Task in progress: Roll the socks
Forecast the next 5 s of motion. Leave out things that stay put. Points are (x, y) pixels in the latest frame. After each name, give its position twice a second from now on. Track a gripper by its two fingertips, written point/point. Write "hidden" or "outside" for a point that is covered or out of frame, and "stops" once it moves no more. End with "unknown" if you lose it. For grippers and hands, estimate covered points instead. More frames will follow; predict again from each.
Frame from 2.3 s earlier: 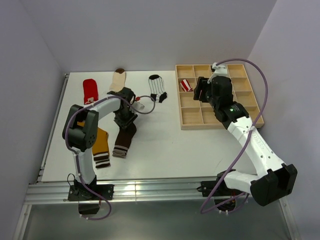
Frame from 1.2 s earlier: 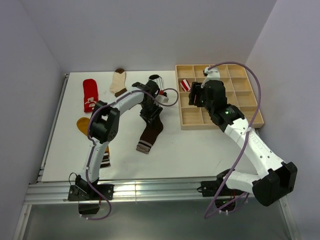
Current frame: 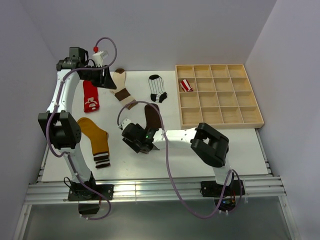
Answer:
robot's left gripper: (111, 87)/(116, 87) (111, 89)/(115, 90) (111, 90)/(115, 91) (111, 93)/(116, 93) (112, 98)/(117, 99) (119, 108)/(123, 110) (132, 124)/(135, 130) (142, 136)/(143, 145) (147, 144)/(147, 153) (148, 145)/(148, 152) (150, 147)/(150, 148)
robot's right gripper: (136, 145)/(143, 138) (137, 150)/(144, 143) (139, 154)/(146, 146) (144, 156)/(148, 150) (149, 153)/(149, 153) (152, 152)/(152, 152) (148, 147)/(148, 147) (151, 152)/(151, 152) stops

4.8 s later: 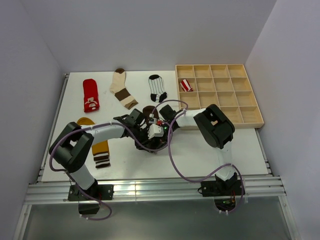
dark brown sock with striped cuff: (152, 128) (152, 128) (151, 128) (150, 127) (150, 127) (149, 128) (148, 128) stops
robot's left gripper: (149, 146)/(149, 149) (150, 148)/(150, 148) (147, 147)/(147, 147) (145, 146)/(145, 146) (145, 146)/(145, 146) (143, 147)/(143, 147) stops
robot's right gripper: (151, 151)/(151, 151) (152, 150)/(152, 150) (152, 143)/(155, 143) (161, 133)/(164, 132) (147, 145)/(151, 142) (141, 148)/(144, 144) (140, 151)/(143, 147) (141, 153)/(144, 149) (142, 152)/(145, 148) (143, 149)/(146, 145) (144, 149)/(146, 145)

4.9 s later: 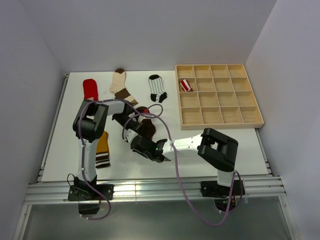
dark brown sock with striped cuff: (146, 128) (146, 127) (144, 127) (143, 128) (142, 127) (142, 127) (142, 128) (142, 128) (141, 128) (140, 128) (138, 128)
robot's left gripper: (141, 147)/(141, 147) (139, 143)/(140, 143) (133, 126)/(134, 126) (116, 110)/(118, 111) (131, 127)/(133, 132) (137, 137)/(138, 144) (137, 142)/(138, 147) (138, 144)/(138, 146) (137, 145)/(137, 145) (135, 145)/(135, 145) (134, 144)/(134, 144)
robot's right gripper: (144, 149)/(146, 145) (144, 147)/(144, 146) (144, 148)/(144, 148) (142, 147)/(142, 147) (142, 145)/(142, 145) (141, 145)/(141, 145) (142, 145)/(142, 145) (142, 145)/(142, 145) (141, 145)/(142, 144) (149, 136)/(152, 135) (146, 137)/(150, 135)

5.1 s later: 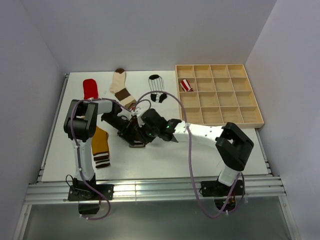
dark brown sock with striped cuff: (138, 128) (136, 131) (135, 132) (135, 132) (135, 132) (134, 132) (135, 133) stops
robot's left gripper: (134, 145)/(134, 145) (132, 148)/(132, 148) (131, 149)/(131, 149) (131, 149)/(131, 149) (130, 149)/(131, 149) (129, 136)/(130, 136) (118, 117)/(120, 117) (123, 124)/(126, 130) (132, 137)/(133, 144) (135, 145)/(136, 151) (136, 147)/(137, 151)
robot's right gripper: (140, 140)/(143, 136) (135, 148)/(138, 143) (135, 150)/(137, 145) (134, 152)/(137, 147) (135, 150)/(135, 150) (136, 149)/(136, 149) (138, 149)/(138, 149) stops

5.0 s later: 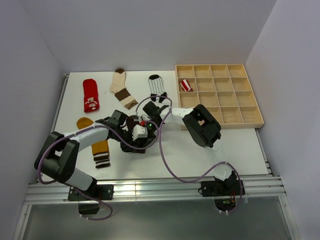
dark brown sock with striped cuff: (136, 134) (137, 134) (138, 134) (138, 134) (136, 136) (134, 139) (134, 140) (134, 140) (134, 140) (132, 142) (131, 143)
robot's left gripper: (136, 147)/(136, 152) (137, 148)/(138, 148) (138, 147)/(138, 148) (137, 146)/(137, 147) (135, 148)/(135, 148) (134, 150)/(134, 150) (133, 151)/(133, 151) (133, 151)/(133, 151) (133, 150)/(133, 150) (134, 137)/(136, 137) (125, 119)/(126, 119)
robot's right gripper: (140, 149)/(140, 149) (140, 148)/(141, 148) (143, 144)/(147, 144) (152, 138)/(156, 137) (139, 144)/(143, 140) (136, 152)/(140, 146) (136, 156)/(139, 149) (135, 156)/(138, 149) (137, 152)/(137, 152) (135, 155)/(135, 155) (135, 156)/(135, 156)

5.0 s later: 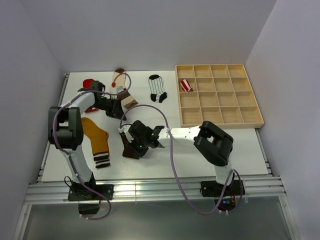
dark brown sock with striped cuff: (131, 143) (130, 141) (130, 140) (130, 140) (129, 140) (129, 139) (130, 139) (131, 139) (129, 141) (127, 146) (126, 149)
robot's left gripper: (125, 119)/(126, 119) (108, 108)/(112, 110) (119, 131)/(122, 137) (128, 140)/(130, 152) (128, 141)/(129, 151) (129, 145)/(130, 154) (131, 149)/(131, 149) (131, 147)/(131, 148) (129, 147)/(129, 147) (126, 155)/(126, 155) (125, 156)/(125, 156)
robot's right gripper: (135, 156)/(135, 156) (134, 152)/(134, 152) (135, 151)/(135, 151) (134, 150)/(134, 150) (134, 150)/(134, 150) (135, 150)/(135, 150) (136, 149)/(136, 149) (141, 145)/(144, 144) (150, 134)/(153, 133) (133, 147)/(136, 142) (125, 159)/(129, 151)

